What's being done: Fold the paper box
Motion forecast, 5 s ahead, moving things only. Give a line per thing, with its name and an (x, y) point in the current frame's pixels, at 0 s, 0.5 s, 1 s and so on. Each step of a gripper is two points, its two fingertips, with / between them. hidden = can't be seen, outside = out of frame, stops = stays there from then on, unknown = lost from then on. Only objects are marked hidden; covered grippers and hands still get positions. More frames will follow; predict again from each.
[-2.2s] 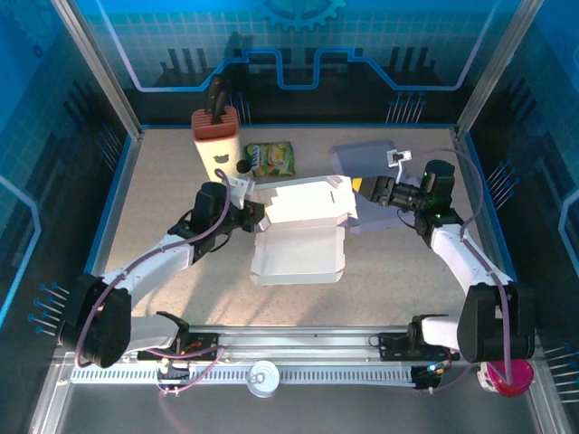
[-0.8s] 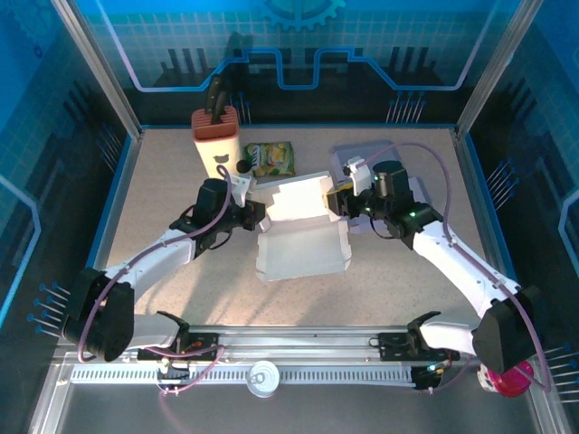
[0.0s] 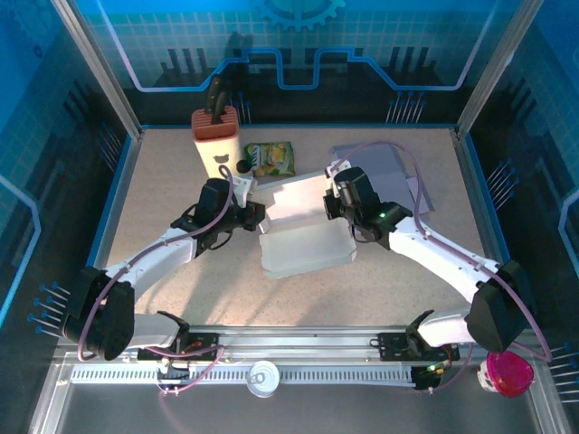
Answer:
white paper box: (302, 224) (303, 223) (309, 221) (312, 223) (311, 232) (310, 241) (306, 242) (307, 242) (304, 242) stops
robot's left gripper: (264, 209)/(265, 209) (265, 208)/(266, 208) (267, 207)/(268, 207) (276, 208)/(277, 208) (276, 207)/(277, 207) (275, 220)/(276, 220) (271, 223)/(275, 223) (271, 225)/(273, 225) (271, 225)/(272, 225) (268, 221)/(269, 221) (260, 221)/(276, 221)
robot's right gripper: (333, 191)/(333, 191) (329, 190)/(337, 187) (336, 187)/(336, 187) (345, 190)/(345, 190) (346, 190)/(346, 190) (342, 210)/(342, 210) (339, 213)/(339, 213) stops

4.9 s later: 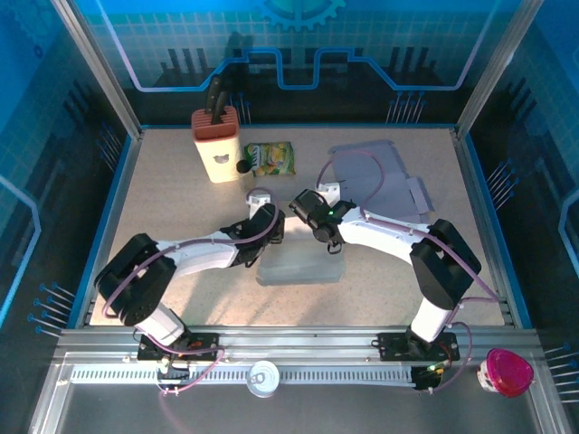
robot's left gripper: (260, 223)/(276, 223) (256, 226)/(273, 227) (250, 226)/(255, 225) (260, 225)/(266, 224) (264, 223)/(269, 223) (269, 221)/(275, 221) (270, 218)/(275, 219) (269, 217)/(273, 217) (269, 217)/(270, 217) stops

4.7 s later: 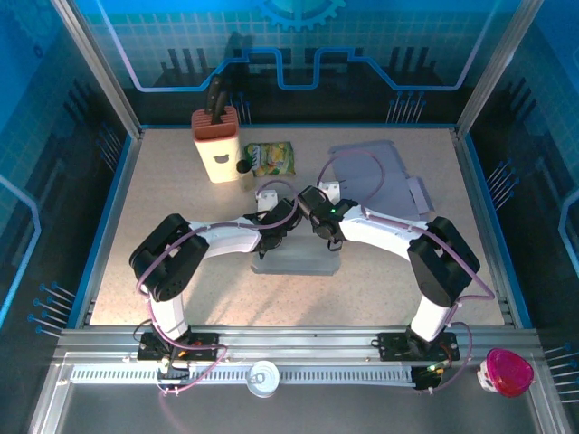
white paper box: (298, 237) (299, 237) (301, 236) (301, 236) (295, 235) (296, 236) (295, 235) (296, 234) (297, 234) (298, 236) (308, 248)
robot's left gripper: (264, 218)/(265, 218) (263, 214)/(274, 214) (253, 210)/(269, 209) (231, 219)/(248, 217) (216, 232)/(232, 229) (225, 255)/(238, 252) (247, 255)/(258, 253) (254, 249)/(266, 246) (257, 244)/(268, 242) (253, 243)/(266, 240) (239, 242)/(253, 240)
robot's right gripper: (334, 215)/(334, 215) (335, 215)/(335, 215) (336, 218)/(336, 218) (337, 221)/(337, 221) (331, 245)/(331, 245) (325, 268)/(325, 268) (315, 253)/(326, 270) (285, 227)/(304, 229) (269, 232)/(282, 229) (272, 224)/(272, 224) (300, 210)/(300, 210)

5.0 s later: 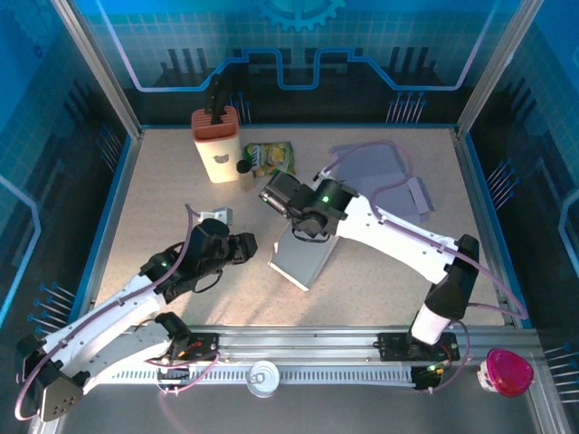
white paper box: (308, 248) (322, 256) (315, 244) (315, 242) (315, 242) (315, 243) (315, 243) (312, 243) (300, 238) stops
robot's left gripper: (239, 243)/(253, 240) (236, 248)/(251, 247) (253, 258)/(269, 261) (257, 252)/(274, 255) (266, 243)/(277, 246) (273, 239)/(274, 240) (268, 240)/(274, 242) (269, 238)/(270, 238) (258, 223)/(259, 224) stops
robot's right gripper: (301, 210)/(301, 210) (320, 218)/(320, 218) (316, 210)/(322, 218) (349, 174)/(364, 178) (347, 190)/(361, 189) (346, 192)/(359, 190) (346, 196)/(359, 193) (346, 202)/(360, 199) (335, 212)/(351, 205) (329, 213)/(340, 207) (332, 210)/(335, 208)

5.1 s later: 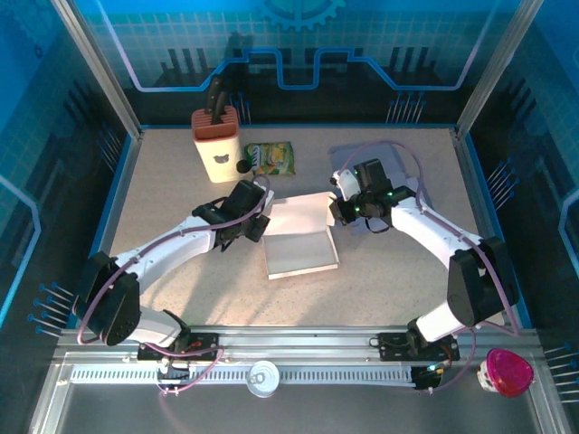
white paper box: (299, 235) (298, 230) (295, 225) (293, 223) (294, 231) (298, 237) (300, 242) (302, 249) (303, 254) stops
robot's left gripper: (256, 221)/(257, 221) (256, 218)/(256, 218) (259, 211)/(259, 211) (259, 206)/(260, 206) (260, 212)/(260, 212) (264, 221)/(264, 221) (267, 226)/(267, 226) stops
robot's right gripper: (333, 210)/(335, 208) (330, 210)/(330, 210) (329, 205)/(329, 205) (326, 205)/(326, 205) (326, 215)/(326, 215) (330, 223)/(330, 223) (329, 230)/(334, 230) (312, 244)/(338, 240) (308, 247)/(335, 244) (314, 251)/(342, 252) (328, 240)/(353, 244)

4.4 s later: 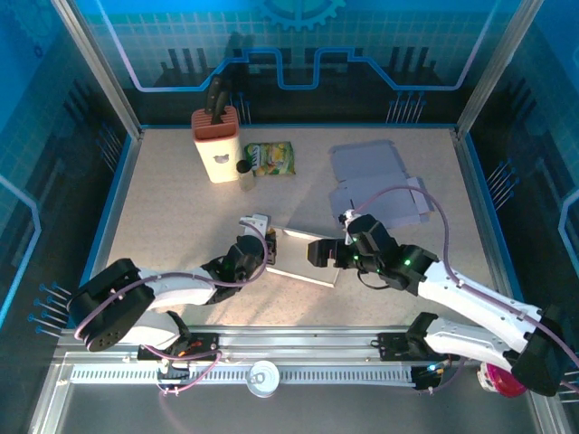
white paper box: (305, 256) (305, 255) (305, 254) (305, 253) (302, 253) (297, 251) (293, 252) (293, 252) (293, 253) (295, 254) (298, 256)
robot's left gripper: (271, 231)/(271, 231) (267, 231)/(268, 231) (267, 230)/(267, 230) (269, 230)/(269, 230) (268, 231)/(268, 231) (266, 236)/(267, 236) (254, 256)/(269, 257) (245, 263)/(261, 260) (235, 235)/(249, 229) (260, 231)/(267, 229) (261, 247)/(267, 245)
robot's right gripper: (312, 249)/(340, 249) (326, 246)/(353, 250) (347, 215)/(367, 230) (333, 224)/(345, 235) (328, 235)/(337, 243) (326, 240)/(334, 246) (322, 252)/(331, 257) (324, 251)/(332, 255) (324, 247)/(333, 251) stops

